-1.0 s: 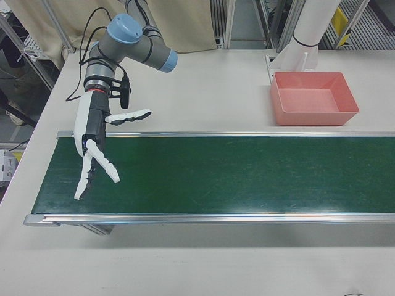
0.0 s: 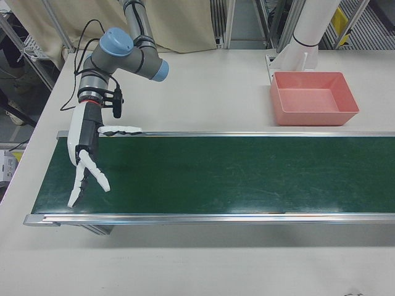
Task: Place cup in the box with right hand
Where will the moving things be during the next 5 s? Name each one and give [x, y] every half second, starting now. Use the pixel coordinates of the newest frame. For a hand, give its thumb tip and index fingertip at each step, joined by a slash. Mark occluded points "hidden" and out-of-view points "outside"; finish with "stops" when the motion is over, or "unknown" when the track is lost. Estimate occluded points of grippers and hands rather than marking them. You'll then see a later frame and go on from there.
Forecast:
blue plastic cup: hidden hidden hidden hidden hidden [360, 161] [332, 161] [287, 161] [242, 160] [194, 160] [164, 159]
white five-fingered robot hand: [141, 131]/[108, 190] [146, 134]/[116, 195] [145, 130]/[115, 193] [143, 126]/[113, 189] [142, 122]/[111, 186] [140, 123]/[108, 185] [141, 125]/[109, 185] [144, 128]/[114, 187] [146, 131]/[118, 189] [152, 137]/[127, 190] [152, 143]/[132, 186]

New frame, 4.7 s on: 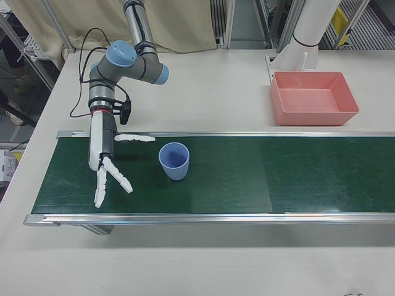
blue plastic cup: [174, 160] [156, 158] [138, 156] [133, 146] [181, 111] [304, 62] [324, 50] [330, 46] [330, 45] [323, 54] [308, 75]
white five-fingered robot hand: [154, 139]/[130, 191] [151, 146]/[133, 182] [147, 152]/[136, 174] [151, 147]/[145, 160] [196, 110]/[199, 125] [304, 51]/[334, 68] [324, 40]/[350, 51] [328, 36]/[357, 48] [326, 34]/[361, 51] [311, 40]/[344, 60] [281, 57]/[305, 74]

